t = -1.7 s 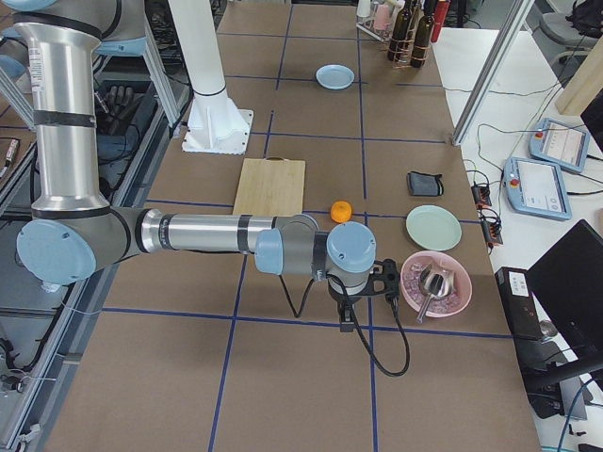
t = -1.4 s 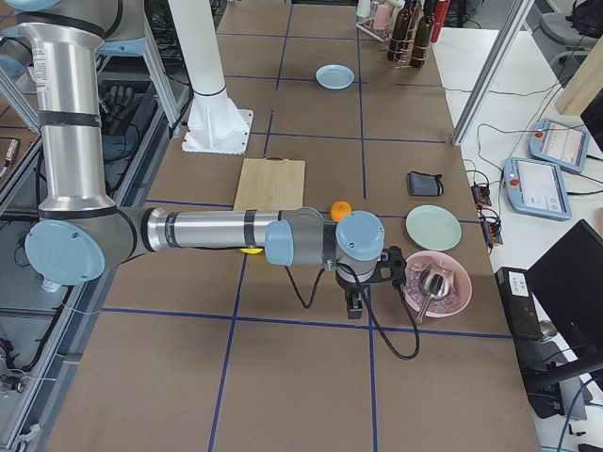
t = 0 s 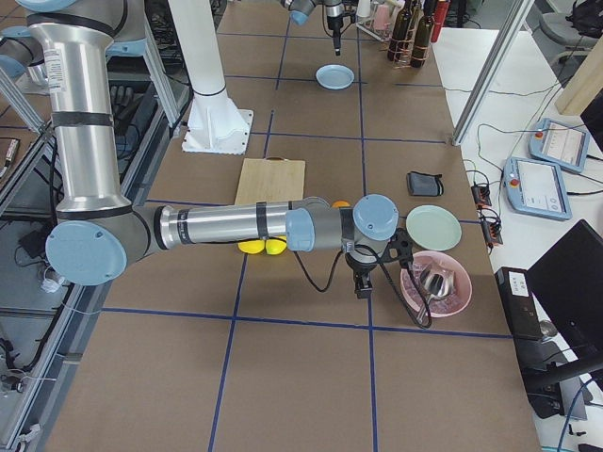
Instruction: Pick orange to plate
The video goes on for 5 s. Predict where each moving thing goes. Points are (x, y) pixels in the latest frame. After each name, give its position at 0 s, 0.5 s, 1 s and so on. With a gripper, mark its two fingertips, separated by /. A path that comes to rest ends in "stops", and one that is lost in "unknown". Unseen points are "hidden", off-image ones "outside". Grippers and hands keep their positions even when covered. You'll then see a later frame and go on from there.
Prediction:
light blue plate: (334, 76) (334, 76) (334, 76) (335, 75) (336, 73) (336, 74) (337, 84) (337, 94) (330, 109) (319, 126) (325, 130)
robot's left gripper: (338, 46)/(337, 53) (331, 60)/(330, 68) (331, 63)/(331, 70) (331, 66)/(331, 70) (332, 68)/(332, 68) (335, 60)/(335, 60) (349, 55)/(349, 56) (341, 71)/(341, 71) (319, 98)/(319, 98) (305, 117)/(305, 117) (311, 121)/(311, 121)
robot's right gripper: (353, 258)/(358, 290) (353, 257)/(358, 289) (353, 257)/(358, 289) (353, 257)/(358, 289) (355, 255)/(360, 287) (365, 241)/(370, 272) (366, 222)/(369, 251) (361, 207)/(362, 232) (354, 191)/(354, 214) (352, 185)/(352, 207) (351, 185)/(352, 207)

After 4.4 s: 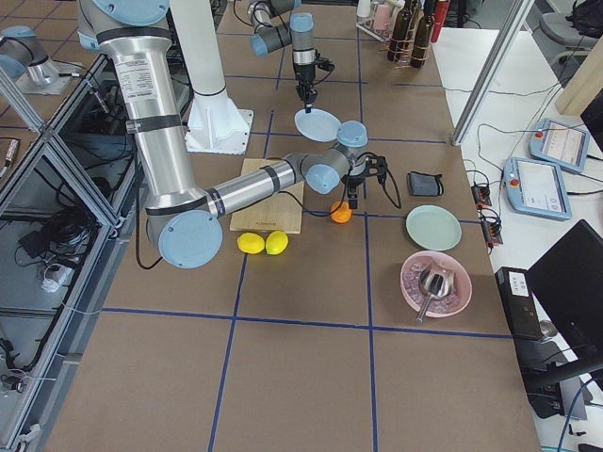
light blue plate: (318, 124) (323, 129) (328, 134) stops
orange: (341, 212) (341, 212) (341, 212) (341, 212) (341, 212) (341, 212) (341, 212) (342, 205) (345, 191) (344, 167) (341, 135)
robot's left gripper: (306, 113)/(307, 113) (309, 120)/(309, 120) (315, 124)/(315, 124) (320, 121)/(320, 121) (318, 118)/(324, 121) (320, 110)/(330, 115) (321, 109)/(331, 114) (325, 105)/(336, 111) (331, 91)/(339, 97) (335, 71)/(338, 79) (343, 50)/(343, 60)
robot's right gripper: (352, 186)/(352, 207) (351, 185)/(352, 207) (351, 186)/(352, 207) (351, 186)/(351, 207) (349, 187)/(349, 208) (343, 194)/(345, 214) (341, 201)/(342, 221) (340, 204)/(341, 220) (343, 192)/(344, 208) (348, 154)/(349, 169) (341, 128)/(341, 141)

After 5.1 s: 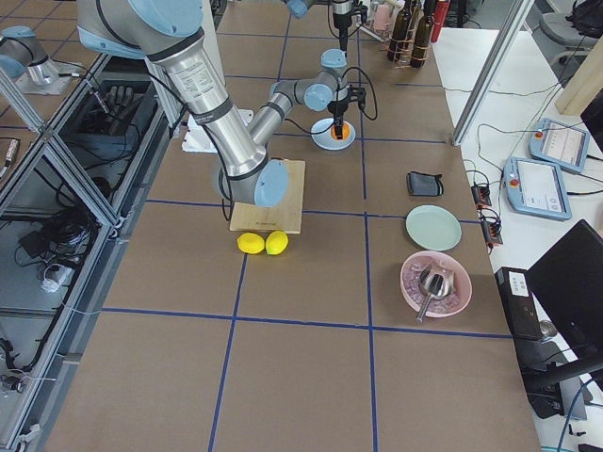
robot's left gripper: (343, 48)/(343, 59) (346, 34)/(343, 46) (348, 29)/(344, 41) (349, 27)/(345, 39) (354, 12)/(349, 23) outside/(347, 0) outside outside stops
robot's right gripper: (340, 127)/(340, 140) (336, 123)/(335, 135) (335, 124)/(334, 135) (338, 118)/(338, 132) (347, 110)/(348, 125) (352, 136)/(356, 154) (355, 186)/(365, 208) (357, 244)/(367, 272) (350, 284)/(359, 316) (344, 300)/(353, 334) (347, 300)/(355, 335)

